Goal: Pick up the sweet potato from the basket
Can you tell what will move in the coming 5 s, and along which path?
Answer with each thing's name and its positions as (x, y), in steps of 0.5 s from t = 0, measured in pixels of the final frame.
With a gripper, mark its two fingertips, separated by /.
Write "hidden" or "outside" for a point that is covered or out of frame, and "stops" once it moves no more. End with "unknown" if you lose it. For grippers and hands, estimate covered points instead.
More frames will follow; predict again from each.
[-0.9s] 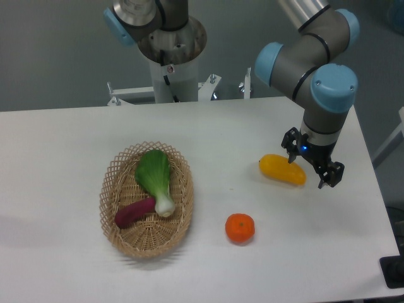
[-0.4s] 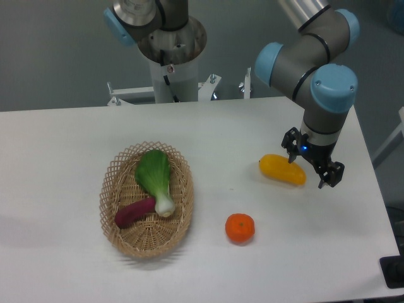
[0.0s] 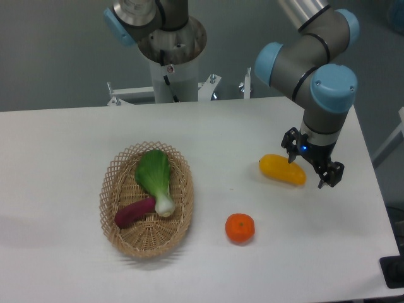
purple sweet potato: (134, 212) (134, 212) (134, 212) (134, 212) (134, 212) (134, 212) (134, 212) (134, 211) (133, 210) (136, 210) (164, 215)
gripper: (322, 185)/(294, 162) (309, 182)/(281, 159) (264, 191)/(237, 167) (210, 204)/(183, 180) (169, 213)/(143, 189) (156, 218)/(132, 193) (145, 224)/(121, 200) (140, 224)/(117, 200) (131, 215)/(127, 211) (129, 213)/(128, 213) (157, 223)/(156, 222)

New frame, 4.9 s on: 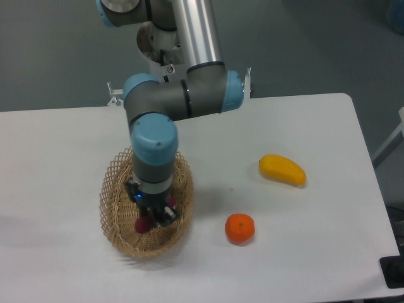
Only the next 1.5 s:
purple sweet potato: (155, 215) (198, 215) (244, 201) (283, 187)
gripper: (150, 219)/(149, 219) (193, 220)/(192, 220) (242, 207)/(241, 206) (283, 191)/(282, 190)

